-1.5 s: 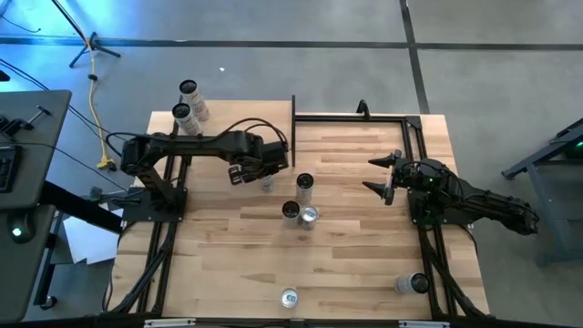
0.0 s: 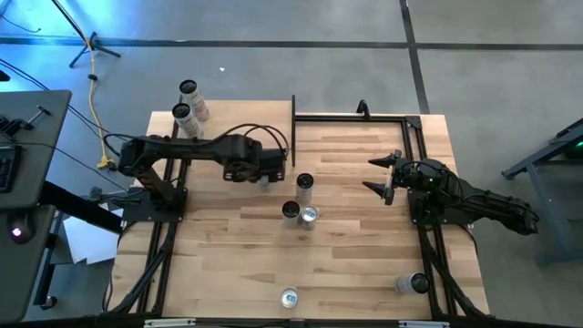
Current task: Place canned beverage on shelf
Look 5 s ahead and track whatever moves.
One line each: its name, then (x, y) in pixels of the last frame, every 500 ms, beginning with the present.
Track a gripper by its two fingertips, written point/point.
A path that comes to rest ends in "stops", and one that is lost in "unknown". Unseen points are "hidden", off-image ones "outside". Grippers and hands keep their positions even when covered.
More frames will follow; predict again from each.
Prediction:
slim silver can with black lid: (262, 175) (262, 175) (262, 175) (261, 175) (253, 178) (247, 180) hidden hidden hidden hidden hidden
robot's left gripper: (251, 176)/(271, 175) (253, 175)/(276, 169) (252, 176)/(273, 169) (256, 175)/(267, 171) (244, 178)/(257, 176) (241, 188)/(253, 185) (236, 198)/(249, 194) (229, 205)/(242, 201) (233, 193)/(247, 191) (240, 186)/(253, 186) (251, 175)/(263, 175)

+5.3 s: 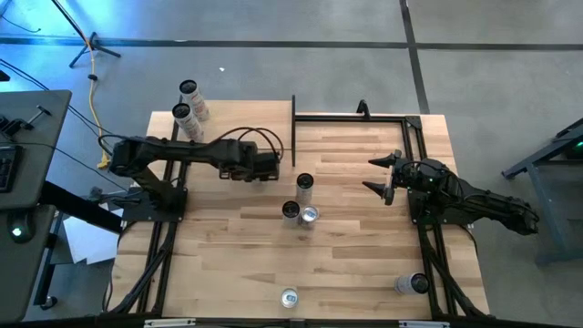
robot's left gripper: (250, 175)/(263, 176) (251, 170)/(264, 170) (247, 166)/(262, 165) (250, 168)/(265, 168) (249, 167)/(266, 167) (252, 169)/(272, 168) (252, 167)/(271, 168) (247, 169)/(265, 170) (255, 169)/(265, 171) (262, 173)/(265, 173) (259, 176)/(264, 176)

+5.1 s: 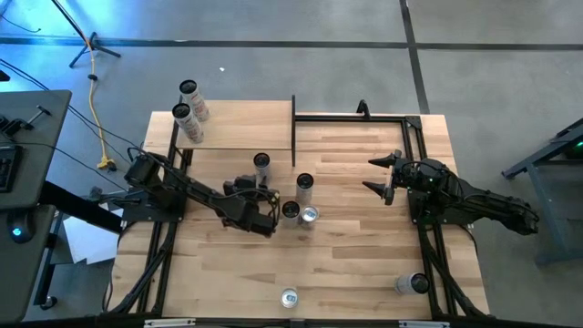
slim silver can with black lid: (263, 169) (264, 168) (267, 167) (267, 167) (268, 166) (269, 168) (270, 171) (265, 169) (254, 158) (242, 140) (230, 122)
robot's left gripper: (257, 175)/(265, 176) (257, 167)/(270, 168) (260, 166)/(273, 168) (259, 162)/(276, 164) (260, 156)/(277, 158) (264, 155)/(275, 156) (266, 161)/(277, 164) (261, 159)/(274, 162) (248, 146)/(262, 147) (234, 127)/(249, 127) (221, 113)/(235, 109)

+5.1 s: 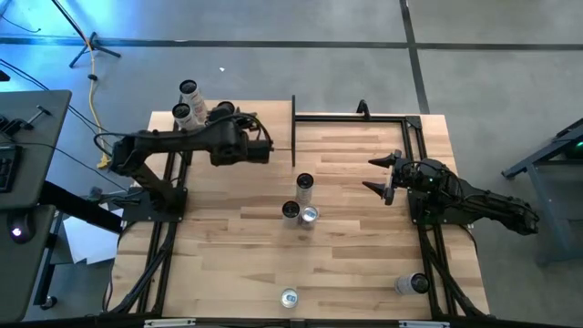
slim silver can with black lid: (229, 120) (224, 109) (221, 101) stops
robot's left gripper: (219, 111)/(234, 108) (214, 102)/(228, 97) (215, 96)/(228, 92) (213, 92)/(225, 87) (210, 91)/(222, 85) (209, 93)/(222, 87) (211, 94)/(225, 88) (210, 94)/(226, 88) (211, 97)/(233, 90) (214, 110)/(239, 104) (223, 157)/(248, 156)

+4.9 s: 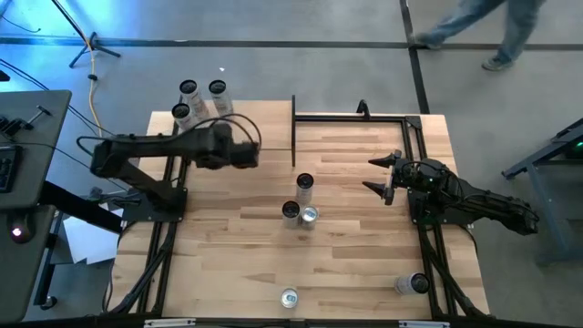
slim silver can with black lid: (291, 215) (291, 215) (291, 215) (291, 215) (291, 215) (291, 215) (291, 215) (288, 212) (285, 210) (280, 202) (275, 184)
robot's left gripper: (221, 149)/(246, 147) (228, 195)/(252, 199) (252, 205)/(273, 216) (278, 202)/(298, 216) (287, 201)/(306, 216) (286, 198)/(306, 212) (288, 199)/(301, 208) (285, 197)/(296, 204) (279, 195)/(289, 202) (278, 188)/(288, 194) (272, 168)/(283, 172)

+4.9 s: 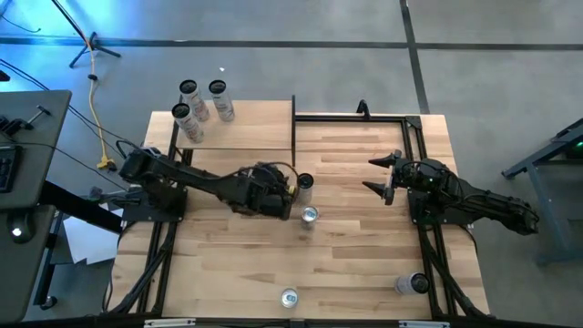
robot's left gripper: (272, 171)/(284, 175) (270, 160)/(282, 163) (271, 160)/(283, 161) (271, 161)/(285, 163) (264, 165)/(287, 167) (263, 172)/(286, 172) (267, 179)/(291, 171) (272, 185)/(294, 172) (266, 180)/(287, 165) stops

